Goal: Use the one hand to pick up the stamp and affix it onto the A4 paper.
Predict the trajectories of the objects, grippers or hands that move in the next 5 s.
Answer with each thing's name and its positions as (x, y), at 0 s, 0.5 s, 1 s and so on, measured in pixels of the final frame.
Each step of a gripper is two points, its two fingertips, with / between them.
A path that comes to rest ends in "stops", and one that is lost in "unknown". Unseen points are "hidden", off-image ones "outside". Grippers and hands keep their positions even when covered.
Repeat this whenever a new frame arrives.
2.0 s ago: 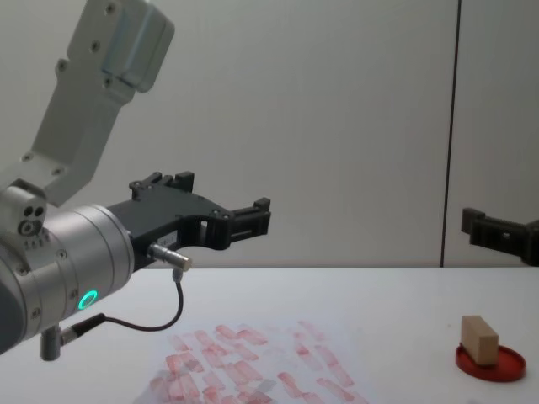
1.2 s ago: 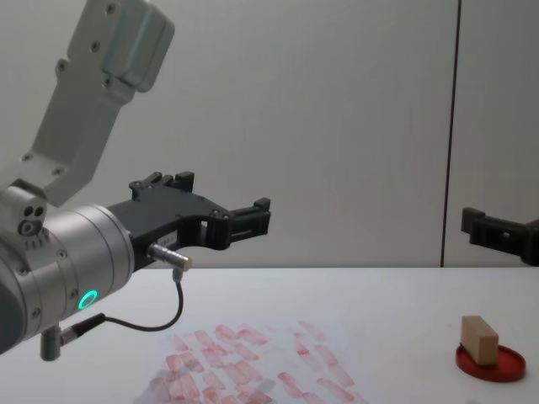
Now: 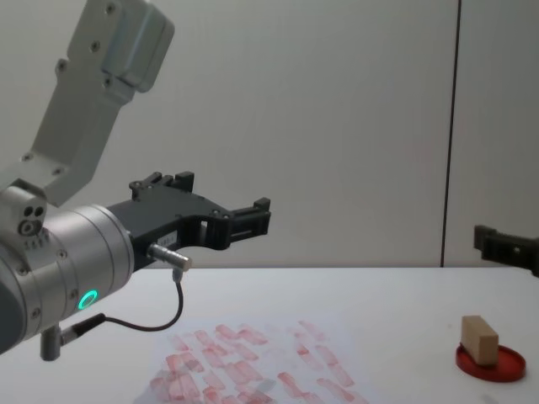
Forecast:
wooden stamp block: (479, 341) (479, 341) (479, 341) (479, 341) (480, 341) (481, 340) (486, 326) (503, 328) (500, 339) (490, 349) (477, 342)
round red ink pad: (491, 362) (491, 362) (491, 362) (491, 362) (491, 362) (491, 362) (491, 362) (491, 362) (486, 363) (481, 365) (469, 360)
robot's right gripper: (475, 238)/outside (485, 272)/outside (469, 293)/outside (456, 311)/(532, 308) (447, 324)/(509, 322) (459, 337)/(488, 335) (468, 324)/(485, 322) (489, 323)/(507, 321) (482, 347)/(499, 346) (471, 360)/(489, 359) (465, 352)/(482, 351)

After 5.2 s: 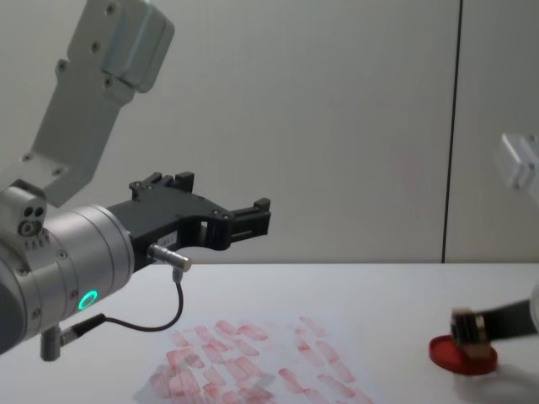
wooden stamp block: (470, 334) (413, 271) (358, 298) (312, 326) (304, 351) (304, 361) (304, 361) (304, 358) (332, 304) (377, 252) (444, 266)
robot's right gripper: (456, 334)/(473, 332) (400, 272)/(416, 268) (331, 289)/(346, 284) (296, 330)/(311, 325) (290, 359)/(305, 354) (292, 367)/(307, 362) (293, 370)/(308, 365) (292, 366)/(307, 361) (303, 307)/(318, 303) (375, 242)/(391, 238) (436, 270)/(452, 267)

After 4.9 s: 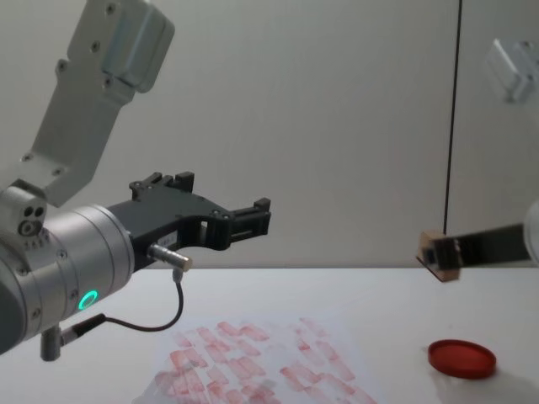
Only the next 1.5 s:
wooden stamp block: (438, 256) (460, 295) (464, 315) (467, 333)
robot's right gripper: (424, 255)/(440, 252) (448, 298)/(464, 296) (457, 323)/(474, 321) (436, 339)/(466, 335)

